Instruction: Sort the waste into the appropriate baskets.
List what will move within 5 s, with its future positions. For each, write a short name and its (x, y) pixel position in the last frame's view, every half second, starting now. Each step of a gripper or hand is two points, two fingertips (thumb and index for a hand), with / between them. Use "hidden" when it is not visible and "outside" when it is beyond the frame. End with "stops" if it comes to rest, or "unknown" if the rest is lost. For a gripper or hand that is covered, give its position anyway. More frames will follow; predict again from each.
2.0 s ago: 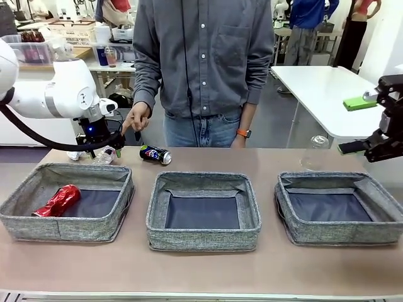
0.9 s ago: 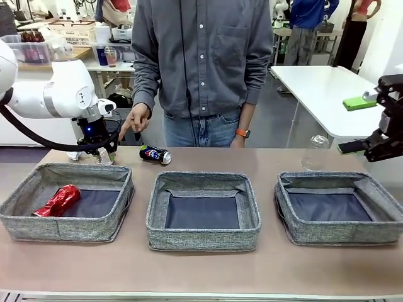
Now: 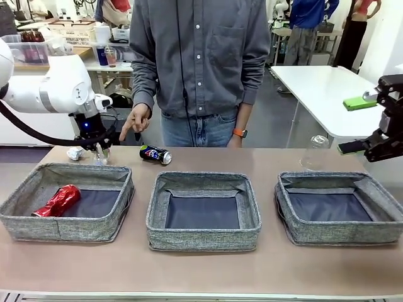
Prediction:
clear plastic bottle with blue cap: (101, 155) (78, 140) (76, 141) (79, 147) (113, 122) (170, 91) (191, 70) (201, 52) stops
hand on the left: (139, 130)/(120, 141) (155, 142)/(147, 150) (155, 146)/(149, 153) (152, 149)/(146, 156) (157, 149)/(151, 156) (167, 150)/(160, 156) stops
hand on the right: (227, 155)/(232, 162) (220, 153)/(225, 161) (219, 151)/(223, 160) (218, 150)/(222, 159) (222, 151)/(227, 159) (232, 153)/(237, 161) (233, 154)/(237, 162) (231, 154)/(236, 162) (231, 154)/(235, 162) (231, 154)/(235, 162) (238, 142)/(243, 151)
robot's left gripper: (105, 158)/(100, 158) (82, 137)/(76, 138) (89, 154)/(81, 155) (85, 153)/(78, 154) (117, 126)/(110, 128) (185, 92)/(177, 94) (203, 62)/(195, 63) (207, 58)/(198, 59) stops

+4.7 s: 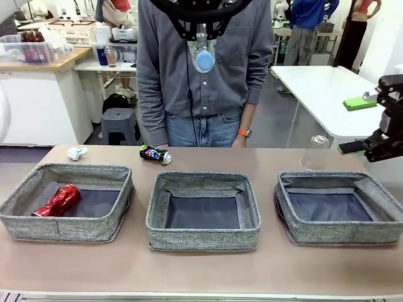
clear plastic bottle with blue cap: (203, 53) (203, 53) (203, 53) (203, 53) (205, 54) (232, 69) (285, 105) (317, 147) (326, 183) (319, 181) (319, 185)
hand on the right: (231, 154)/(236, 162) (243, 134)/(248, 143) (258, 124)/(270, 134) (276, 140)/(302, 153) (277, 138)/(304, 152) (277, 139)/(304, 153) (276, 139)/(303, 153) stops
robot's left gripper: (208, 60)/(199, 61) (208, 60)/(199, 61) (208, 60)/(199, 61) (208, 60)/(199, 61) (208, 60)/(199, 61) (233, 69)/(225, 70) (292, 104)/(283, 105) (331, 154)/(322, 155) (333, 181)/(324, 179) (328, 179)/(320, 177) (335, 180)/(315, 176)
robot's right gripper: (340, 149)/(345, 107) (340, 149)/(345, 107) (340, 149)/(345, 107) (340, 149)/(345, 107) (340, 149)/(345, 107) (368, 155)/(376, 112) outside outside outside stops

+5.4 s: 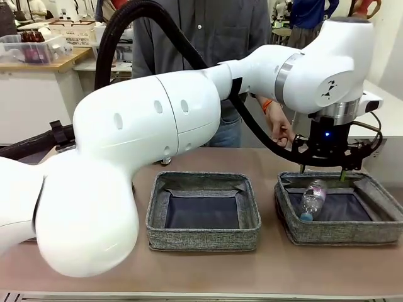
hand on the right: (275, 140)/(300, 153) (250, 135)/(253, 141) (235, 140)/(239, 148) (225, 145)/(230, 154) outside (220, 150)/(224, 158) (227, 151)/(231, 159) (235, 153)/(239, 161) (236, 154)/(241, 162) (237, 155)/(241, 163) (245, 146)/(254, 153)
robot's left gripper: (342, 180)/(307, 172) (342, 179)/(305, 171) (315, 169)/(276, 160) (258, 174)/(222, 161) (221, 185)/(187, 173) (243, 91)/(208, 106) (208, 96)/(178, 120) (172, 109)/(152, 142) (167, 100)/(158, 139) stops
robot's right gripper: outside outside outside outside outside (366, 153)/(368, 110) (309, 140)/(307, 102) (284, 126)/(285, 87) stops

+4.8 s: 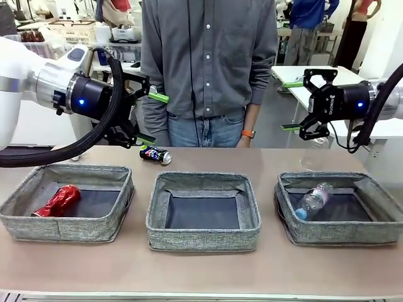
hand on the right: (237, 155)/(241, 163) (257, 133)/(273, 137) (273, 128)/(296, 132) (278, 130)/(304, 135) (278, 130)/(305, 136) stops
robot's right gripper: (282, 125)/(283, 86) (282, 125)/(283, 87) (282, 125)/(283, 87) (282, 125)/(283, 87) (290, 136)/(284, 103) (332, 162)/(326, 152) (364, 179)/(381, 194) (363, 181)/(380, 198) (363, 150)/(381, 175) (360, 122)/(363, 142) (357, 123)/(361, 142)

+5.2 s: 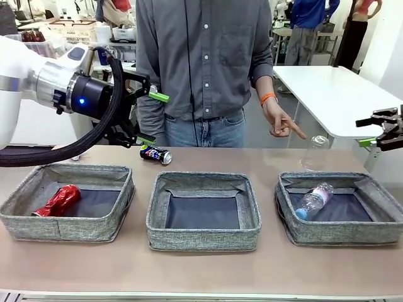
clear plastic cup: (315, 153) (315, 153) (315, 153) (315, 153) (313, 152) (312, 152) (312, 152) (311, 152) (312, 152) (327, 128) (354, 120)
hand on the right: (278, 132)/(306, 138) (277, 132)/(305, 138) (276, 132)/(304, 138) (275, 131)/(303, 137) (275, 131)/(303, 137) (275, 131)/(303, 137) (275, 131)/(303, 137) (275, 131)/(302, 137) (275, 131)/(302, 137) (264, 130)/(282, 141) (230, 140)/(238, 147)
robot's right gripper: (355, 124)/(358, 141) (353, 128)/(354, 143) (338, 137)/(340, 150) (324, 138)/(325, 149) (314, 140)/(315, 151) (310, 142)/(311, 151) (307, 143)/(308, 150) (306, 143)/(307, 149) (307, 143)/(308, 149) (324, 118)/(324, 124) (345, 118)/(343, 122)

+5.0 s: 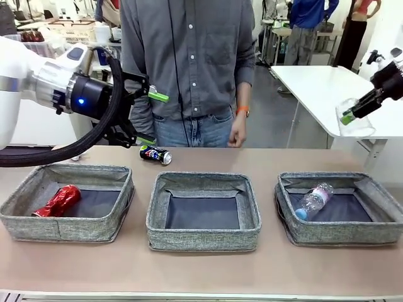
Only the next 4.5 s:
clear plastic cup: (354, 120) (366, 131) (353, 126) (318, 113) (274, 104) (229, 96) (235, 72) (237, 63) stops
hand on the right: (230, 140)/(238, 147) (227, 148)/(232, 156) (225, 151)/(229, 159) (227, 151)/(230, 159) (231, 154)/(235, 161) (236, 156)/(240, 164) (237, 156)/(241, 164) (238, 156)/(242, 164) stops
robot's right gripper: (345, 118)/(343, 122) (361, 137)/(356, 141) (356, 132)/(350, 137) (307, 113)/(295, 113) (242, 110)/(223, 107) (231, 99)/(207, 101) (236, 73)/(211, 77) (237, 65)/(211, 68) stops

